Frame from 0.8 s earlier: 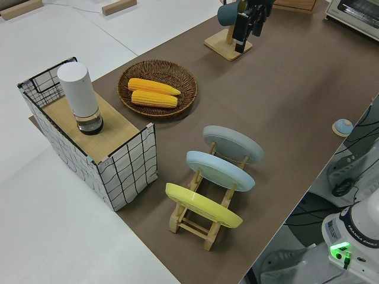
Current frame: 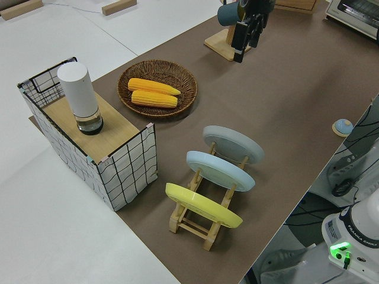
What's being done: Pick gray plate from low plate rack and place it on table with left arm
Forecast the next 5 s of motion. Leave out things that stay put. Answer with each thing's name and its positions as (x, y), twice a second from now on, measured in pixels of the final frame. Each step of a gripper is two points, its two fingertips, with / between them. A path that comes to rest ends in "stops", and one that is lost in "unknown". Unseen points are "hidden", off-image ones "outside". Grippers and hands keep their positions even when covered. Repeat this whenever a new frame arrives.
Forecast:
gray plate: (233, 145) (233, 145) (233, 145) (233, 145) (233, 144) (233, 139) (233, 134) (246, 116) (259, 98) (266, 98) (270, 110)
black robot gripper: (237, 62)/(252, 47) (231, 85)/(246, 74) (224, 109)/(240, 102) (220, 122)/(233, 116) (217, 133)/(226, 128) (217, 129)/(223, 125) (217, 124)/(220, 121) (230, 110)/(233, 106) (242, 95)/(245, 92) (251, 97)/(253, 94) (257, 111)/(259, 107)

